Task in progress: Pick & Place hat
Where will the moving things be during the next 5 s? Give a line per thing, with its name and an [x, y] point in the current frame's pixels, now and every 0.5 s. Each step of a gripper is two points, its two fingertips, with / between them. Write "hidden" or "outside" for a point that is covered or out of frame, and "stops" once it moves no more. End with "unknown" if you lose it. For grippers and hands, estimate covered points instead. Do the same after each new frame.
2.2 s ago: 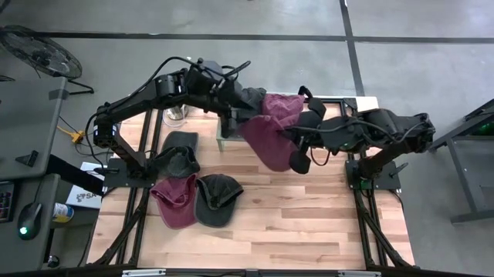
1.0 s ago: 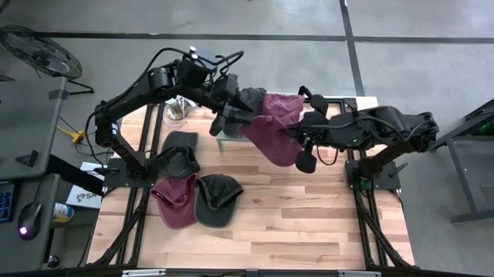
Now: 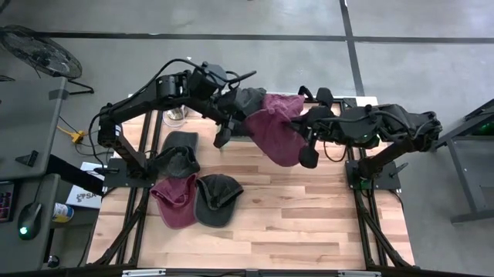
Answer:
maroon baseball cap: [276, 136] [277, 135] [276, 137] [271, 149] [262, 159] [249, 169] [235, 181] stops
robot's left gripper: [255, 126]/[253, 136] [256, 131]/[256, 132] [255, 134]/[255, 134] [252, 147]/[252, 147] [250, 157]/[250, 157] [243, 163]/[243, 163] [236, 171]/[236, 171] stops
robot's right gripper: [284, 121]/[284, 121] [285, 121]/[285, 121] [286, 126]/[286, 123] [285, 139]/[288, 126] [283, 142]/[284, 127] [268, 146]/[267, 131] [255, 148]/[252, 133] [249, 149]/[244, 136] [247, 156]/[242, 143] [246, 151]/[241, 138] [246, 155]/[241, 142]

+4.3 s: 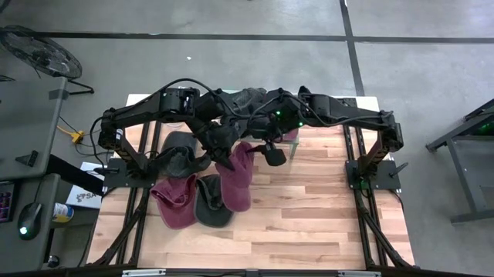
maroon baseball cap: [236, 176] [237, 178] [238, 180] [245, 178] [254, 173] [262, 169] [273, 154] [283, 135] [288, 119] [285, 117] [283, 114]
robot's left gripper: [233, 170]/[233, 170] [233, 170]/[233, 170] [236, 169]/[236, 169] [236, 169]/[236, 169] [241, 160]/[240, 164] [253, 135]/[251, 151] [249, 105]/[253, 120] [245, 100]/[249, 115] [244, 101]/[248, 116] stops
robot's right gripper: [246, 151]/[241, 138] [247, 156]/[242, 143] [244, 156]/[240, 144] [245, 153]/[244, 151] [254, 152]/[253, 149] [273, 149]/[273, 146] [285, 135]/[285, 132] [299, 115]/[300, 112] [302, 104]/[303, 101] [299, 101]/[300, 99] [295, 99]/[296, 96]

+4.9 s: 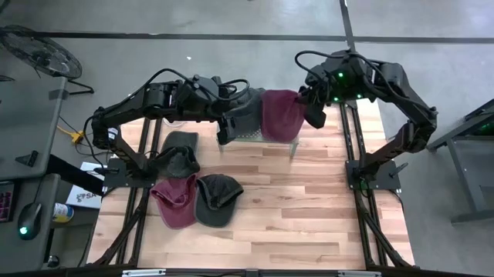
robot's left gripper: [242, 104]/[246, 118] [241, 104]/[245, 119] [240, 104]/[245, 118] [240, 104]/[245, 119] [240, 104]/[245, 119] [240, 104]/[245, 119] [240, 104]/[245, 119] [240, 104]/[245, 119] [224, 116]/[229, 129] [209, 152]/[218, 160] [196, 178]/[208, 181]
robot's right gripper: [295, 100]/[296, 98] [296, 95]/[296, 93] [291, 95]/[292, 93] [293, 98]/[294, 96] [288, 97]/[289, 95] [285, 94]/[286, 92] [283, 97]/[285, 93] [287, 93]/[293, 83] [306, 95]/[312, 84] [322, 109]/[328, 98] [323, 112]/[328, 101]

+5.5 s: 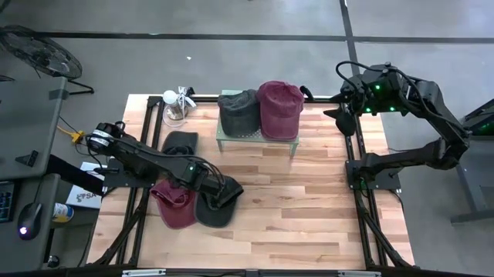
dark grey baseball cap: [217, 200] [220, 202] [224, 206] [243, 207] [265, 186] [281, 165] [291, 158] [296, 156] [298, 154] [306, 155] [299, 152]
robot's left gripper: [193, 183]/[204, 183] [199, 185]/[207, 185] [208, 187]/[208, 187] [234, 188]/[234, 188] [252, 166]/[252, 166] [263, 139]/[263, 139] [277, 130]/[277, 130] [280, 130]/[280, 130] [280, 128]/[280, 129] [283, 120]/[282, 125] [280, 110]/[278, 127]
robot's right gripper: [323, 112]/[328, 100] [323, 112]/[328, 101] [323, 112]/[328, 101] [323, 114]/[328, 102] [324, 129]/[322, 115] [325, 138]/[320, 123] [320, 135]/[318, 123] [315, 146]/[312, 136] [311, 144]/[310, 140] [311, 144]/[311, 144] [307, 141]/[307, 141]

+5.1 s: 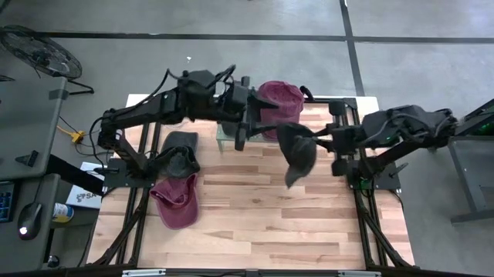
dark grey baseball cap: [297, 152] [276, 140] [266, 134] [266, 133] [270, 135] [270, 127] [267, 112] [265, 110] [263, 127] [261, 144] [258, 162]
robot's left gripper: [279, 107]/[278, 126] [272, 121]/[276, 142] [267, 136]/[274, 155] [262, 137]/[271, 153] [265, 148]/[265, 148] [265, 153]/[265, 153] [263, 129]/[264, 129] [258, 90]/[258, 90] [259, 93]/[259, 93] [253, 123]/[253, 123] [241, 170]/[241, 170]
robot's right gripper: [303, 139]/[303, 139] [285, 120]/[285, 120] [274, 119]/[274, 119] [275, 121]/[275, 121] [278, 124]/[278, 122] [303, 122]/[305, 112] [321, 141]/[317, 125] [291, 128]/[294, 112] [293, 124]/[296, 110] [308, 135]/[309, 121] [298, 143]/[295, 128]

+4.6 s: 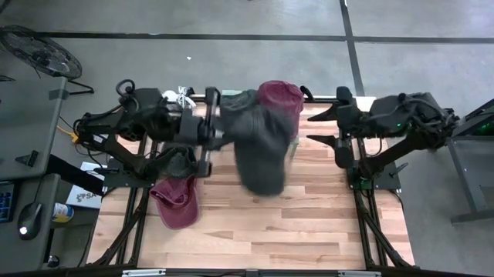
dark grey baseball cap: [260, 148] [257, 166] [254, 184] [258, 181] [260, 177] [269, 173] [288, 173] [302, 175] [298, 178] [294, 179] [303, 187]
robot's left gripper: [251, 137]/[251, 137] [239, 173]/[239, 173] [243, 168]/[243, 168] [245, 170]/[245, 170] [249, 161]/[249, 161] [250, 158]/[250, 158] [252, 148]/[249, 159] [256, 120]/[258, 141] [274, 130]/[276, 149] [288, 140]/[286, 157] [294, 148]/[289, 164]
robot's right gripper: [307, 137]/[308, 121] [295, 147]/[291, 132] [295, 171]/[285, 158] [313, 179]/[299, 168] [312, 180]/[299, 168] [298, 164]/[298, 164] [297, 163]/[297, 163] [295, 159]/[295, 159] [305, 170]/[305, 170] [307, 180]/[307, 180] [307, 183]/[307, 183]

